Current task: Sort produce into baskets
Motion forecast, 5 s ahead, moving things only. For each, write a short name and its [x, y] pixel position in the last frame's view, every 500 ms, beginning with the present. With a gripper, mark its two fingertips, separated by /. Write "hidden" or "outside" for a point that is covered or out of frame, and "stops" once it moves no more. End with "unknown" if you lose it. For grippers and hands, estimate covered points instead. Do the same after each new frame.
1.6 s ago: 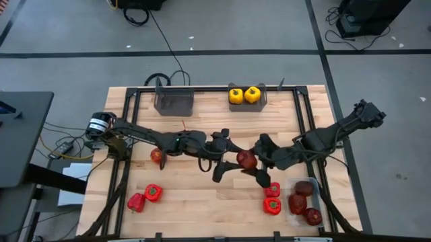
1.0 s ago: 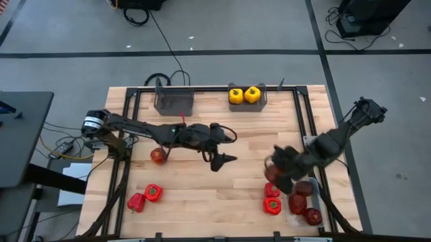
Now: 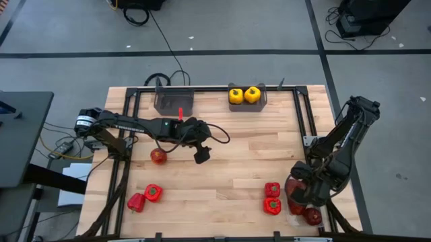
red and yellow apple: [158, 156] [158, 156] [158, 156] [158, 156] [162, 157] [209, 157] [217, 153] [224, 149] [232, 156] [263, 170] [300, 197]
robot's left gripper: [206, 135]/[211, 149] [183, 138]/[188, 152] [167, 137]/[174, 151] [154, 145]/[164, 159] [160, 152]/[168, 163] [210, 148]/[207, 165] [218, 141]/[216, 161] [224, 139]/[224, 159] [227, 141]/[227, 159] [215, 151]/[216, 168] [201, 153]/[207, 166]
robot's right gripper: [296, 194]/[305, 182] [280, 186]/[290, 174] [257, 178]/[264, 165] [248, 174]/[255, 162] [244, 172]/[251, 161] [234, 162]/[238, 150] [228, 148]/[231, 143] [226, 151]/[228, 144] [222, 155]/[225, 150] [262, 177]/[266, 170] [304, 213]/[308, 197]

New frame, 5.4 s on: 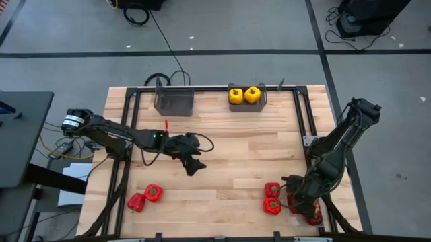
red and yellow apple: [309, 208] [307, 208] [307, 211] [302, 216] stops
bright red bell pepper: [154, 193] [154, 193] [154, 193] [154, 193] hidden [153, 194] [153, 199] [170, 171] [172, 141] [170, 113] [167, 99]
robot's left gripper: [201, 154]/[206, 167] [193, 157]/[199, 169] [166, 161]/[173, 175] [152, 176]/[161, 191] [150, 184]/[160, 198] [150, 182]/[161, 197] [154, 191]/[163, 202] [172, 166]/[181, 177] [175, 107]/[183, 116] [165, 92]/[174, 100] [165, 88]/[176, 97]
robot's right gripper: [304, 212]/[309, 195] [312, 196]/[318, 180] [284, 190]/[290, 175] [265, 181]/[269, 166] [260, 177]/[264, 161] [261, 179]/[264, 163] [261, 180]/[264, 163] [254, 169]/[259, 154] [248, 151]/[257, 140] [245, 130]/[257, 123] [249, 131]/[259, 123]

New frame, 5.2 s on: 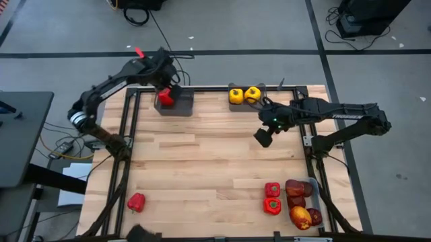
crimson bell pepper: [272, 190] [272, 190] [272, 190] hidden hidden hidden [263, 187] [263, 187] [263, 188] [263, 188] [254, 176]
robot's left gripper: [168, 85]/[179, 94] [188, 113]/[199, 125] [207, 133]/[214, 149] [217, 143]/[218, 162] [214, 144]/[214, 162] [211, 143]/[212, 161] [216, 140]/[221, 157] [217, 139]/[225, 154] [207, 144]/[213, 160] [207, 148]/[206, 166] [205, 147]/[203, 164]
robot's right gripper: [254, 136]/[262, 125] [266, 153]/[268, 138] [278, 183]/[278, 167] [274, 195]/[279, 183] [272, 192]/[276, 188] [274, 187]/[275, 187] [274, 171]/[275, 170] [268, 183]/[277, 174] [253, 189]/[267, 181] [256, 189]/[273, 184] [261, 189]/[276, 185]

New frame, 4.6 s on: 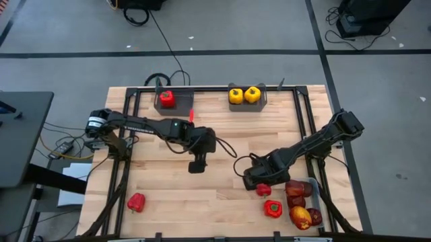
crimson bell pepper: [263, 188] [252, 173] [241, 158] [241, 146] [243, 135] [239, 121] [210, 93] [187, 87] [181, 95] [184, 98] [187, 98]
robot's left gripper: [208, 147]/[207, 165] [205, 147]/[203, 164] [208, 137]/[212, 153] [235, 125]/[240, 142] [241, 117]/[245, 134] [241, 113]/[243, 120] [215, 78]/[220, 83] [182, 76]/[187, 80] [176, 87]/[183, 92] [169, 88]/[178, 96] [158, 122]/[168, 128]
robot's right gripper: [254, 189]/[271, 185] [260, 189]/[273, 186] [240, 165]/[245, 160] [243, 147]/[243, 136] [248, 139]/[248, 128] [246, 128]/[248, 117] [249, 105]/[258, 100] [244, 117]/[253, 112] [242, 116]/[250, 111] [242, 118]/[249, 112] [246, 127]/[250, 120]

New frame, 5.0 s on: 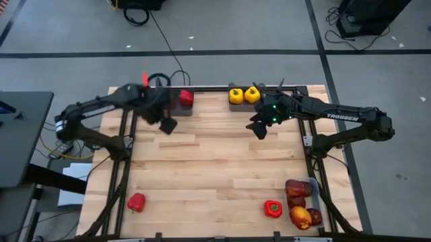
crimson bell pepper: [136, 202] [136, 202] [136, 202] [136, 202] [138, 202] [148, 202] [177, 173] [198, 135] [190, 119] [182, 103] [183, 106]
robot's left gripper: [158, 122]/[168, 128] [140, 166]/[152, 169] [134, 191]/[150, 197] [131, 194]/[146, 201] [135, 199]/[145, 204] [147, 197]/[153, 200] [176, 172]/[181, 173] [196, 125]/[200, 126] [183, 94]/[187, 95] [178, 99]/[183, 104] [178, 83]/[186, 96]
robot's right gripper: [246, 127]/[250, 120] [247, 130]/[248, 122] [247, 137]/[249, 129] [248, 146]/[250, 137] [247, 150]/[249, 141] [243, 143]/[245, 135] [243, 143]/[245, 135] [244, 148]/[246, 141] [243, 143]/[246, 136] [244, 143]/[248, 137] [254, 138]/[259, 129]

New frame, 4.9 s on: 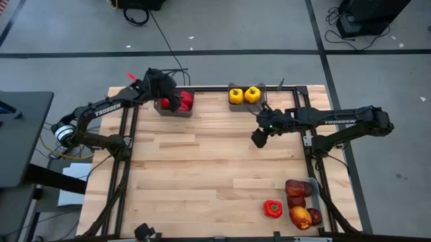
bright red bell pepper: [166, 99] hidden [166, 99] [166, 99] [166, 99] [166, 99] [166, 99] [166, 99] [167, 98] [169, 96] [172, 88]
bright red bell pepper: [273, 209] [273, 209] [273, 209] [273, 209] [272, 209] [262, 197] [244, 168] [231, 149] [209, 131] [178, 109] [165, 100]
robot's left gripper: [175, 85]/[184, 97] [198, 104]/[200, 119] [227, 131]/[228, 146] [233, 154]/[232, 169] [232, 162]/[230, 177] [233, 164]/[231, 178] [235, 146]/[234, 163] [237, 144]/[233, 159] [223, 116]/[225, 125] [178, 87]/[187, 97] [175, 86]/[183, 96]
robot's right gripper: [252, 133]/[259, 127] [263, 159]/[264, 149] [277, 186]/[275, 175] [279, 206]/[276, 196] [277, 210]/[276, 204] [267, 194]/[267, 193] [252, 160]/[252, 159] [239, 149]/[239, 148] [237, 134]/[242, 128] [237, 131]/[247, 125] [236, 120]/[244, 116]

